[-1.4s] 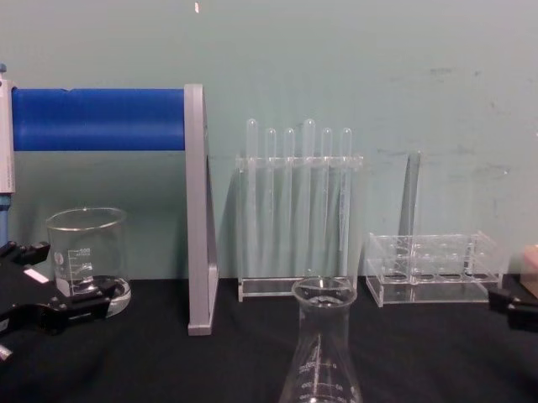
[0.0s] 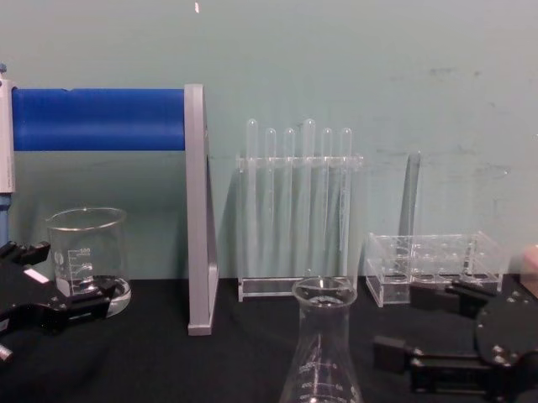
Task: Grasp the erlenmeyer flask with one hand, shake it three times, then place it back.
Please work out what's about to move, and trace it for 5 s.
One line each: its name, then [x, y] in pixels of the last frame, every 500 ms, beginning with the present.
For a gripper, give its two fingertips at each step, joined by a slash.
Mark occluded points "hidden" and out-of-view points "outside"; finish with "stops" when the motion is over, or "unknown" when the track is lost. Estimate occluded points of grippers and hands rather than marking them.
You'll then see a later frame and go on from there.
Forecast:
glass erlenmeyer flask: [321, 383] [321, 383] [321, 383] [321, 383] [321, 383] [321, 383] [321, 383] [321, 383] [320, 373] [315, 354] [342, 255]
robot's right gripper: [376, 345]/[412, 290] [331, 352]/[366, 297] [303, 348]/[339, 295] [296, 343]/[333, 293] [296, 343]/[332, 293] [296, 344]/[333, 293] [296, 343]/[333, 293] [299, 335]/[327, 298] [306, 327]/[323, 304] [304, 291]/[324, 274] [321, 169]/[352, 161]

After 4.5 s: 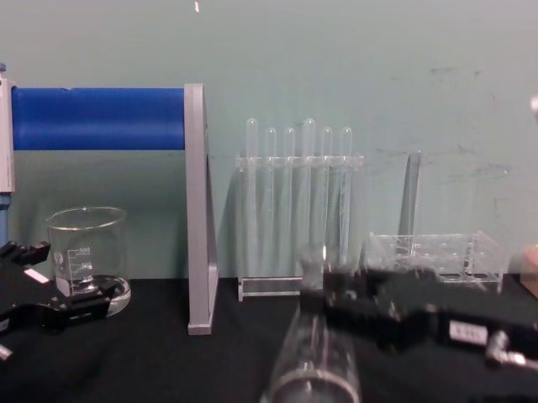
glass erlenmeyer flask: [315, 354] [342, 255] [410, 236] [399, 250] [277, 266] [357, 250] [349, 250] [307, 255] [265, 261] [375, 254] [485, 246]
robot's right gripper: [304, 291]/[324, 274] [321, 169]/[352, 161] [429, 171]/[465, 166] [408, 180]/[444, 174] [244, 199]/[280, 188] [339, 183]/[375, 175] [477, 181]/[515, 175] [389, 184]/[426, 178] [252, 193]/[288, 184] [321, 178]/[357, 172] [483, 180]/[522, 176]

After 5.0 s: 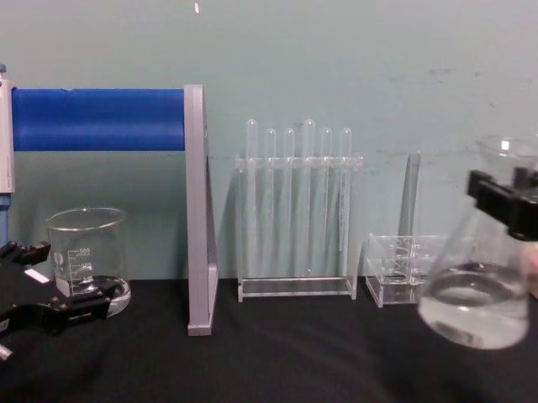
glass erlenmeyer flask: [485, 246] [462, 253] [306, 272] [317, 264] [471, 251] [477, 247] [400, 250] [333, 261] [306, 277] [305, 296] [308, 324]
robot's right gripper: [483, 180]/[522, 176] [468, 185]/[507, 180] [275, 204]/[311, 194] [296, 196]/[332, 187] [488, 182]/[527, 178] [506, 179]/outside [339, 180]/[375, 172] [290, 191]/[326, 181] [295, 200]/[329, 190] [287, 223]/[320, 209] [290, 262]/[320, 244]

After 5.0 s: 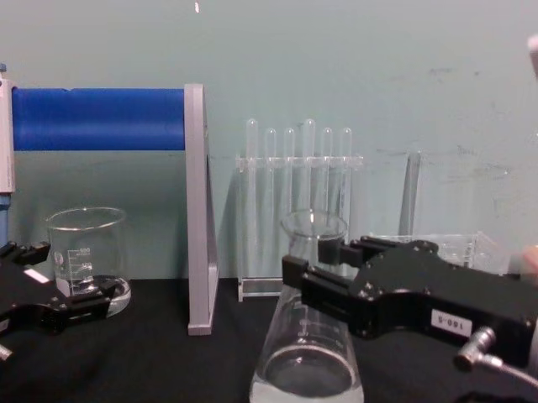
glass erlenmeyer flask: [308, 324] [306, 349] [313, 363] [317, 374] [319, 378] stops
robot's right gripper: [290, 262]/[320, 244] [287, 290]/[315, 269] [292, 306]/[318, 284] [295, 320]/[321, 298] [298, 322]/[324, 300] [300, 325]/[326, 303] [298, 326]/[324, 304] [298, 326]/[324, 304] [295, 329]/[326, 303] [282, 341]/[339, 294] [282, 341]/[339, 293]

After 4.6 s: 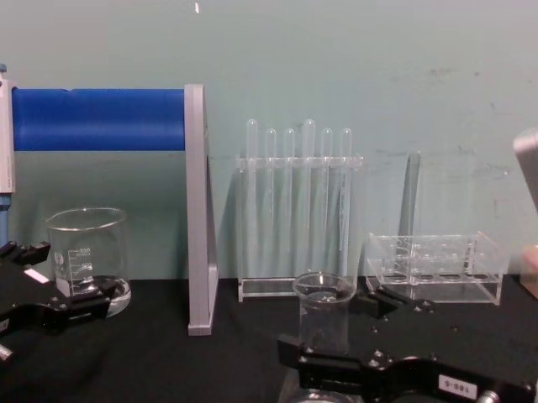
robot's right gripper: [282, 342]/[339, 293] [283, 341]/[340, 293] [301, 341]/[358, 293] [375, 364]/[430, 315] [462, 256]/[529, 234] [462, 278]/[529, 262] [448, 311]/[514, 296] stops

